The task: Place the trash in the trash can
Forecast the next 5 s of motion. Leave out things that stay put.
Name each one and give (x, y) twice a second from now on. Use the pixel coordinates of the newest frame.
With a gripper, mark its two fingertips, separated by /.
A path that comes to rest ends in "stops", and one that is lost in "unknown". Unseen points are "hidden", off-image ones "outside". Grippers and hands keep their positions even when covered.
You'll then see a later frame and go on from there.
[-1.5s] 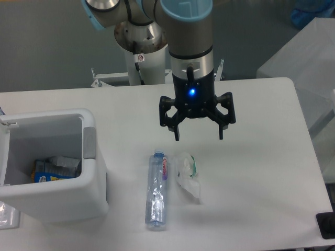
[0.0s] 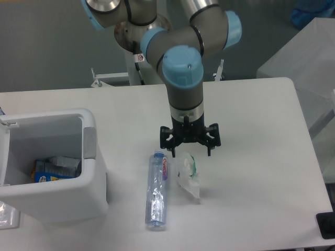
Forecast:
crumpled white and green wrapper: (188, 176) (188, 176) (188, 176) (190, 179) (196, 187) (192, 193) (160, 189) (103, 165) (53, 149) (51, 151) (61, 163)
gripper: (208, 153)/(176, 154) (201, 162)/(171, 162) (195, 166)/(170, 165) (184, 167)/(180, 167) (186, 169)/(186, 169) (203, 173)/(203, 173) (164, 167)/(164, 167) (89, 137)/(89, 137) (41, 114)/(41, 114) (43, 124)/(39, 122) (62, 129)/(25, 116)

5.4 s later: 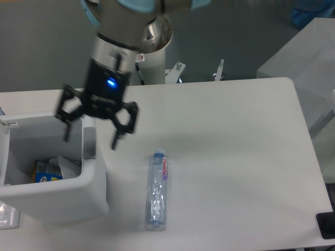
gripper: (113, 146)/(70, 138) (169, 172)/(133, 173) (182, 197)/(152, 203) (183, 205)/(154, 211) (173, 210)/(143, 210) (172, 216)/(142, 215) (170, 219)/(141, 217) (169, 218)/(142, 218) (168, 218)/(146, 218) stops

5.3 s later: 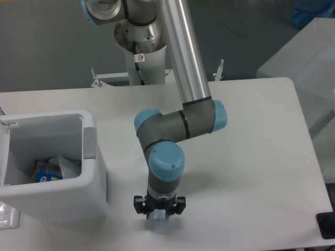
clear plastic bottle: (159, 187) (174, 181) (171, 170) (149, 156) (104, 141) (62, 150) (37, 163) (48, 165) (59, 167) (67, 168) (67, 168)
gripper: (167, 217)/(148, 217) (190, 208)/(169, 210) (205, 202)/(178, 206) (173, 178)/(140, 177) (112, 169)/(76, 165) (61, 179)/(26, 172) (33, 197)/(0, 188) (37, 188)/(2, 179) (54, 185)/(6, 175) (140, 186)/(91, 183) (185, 178)/(136, 176)

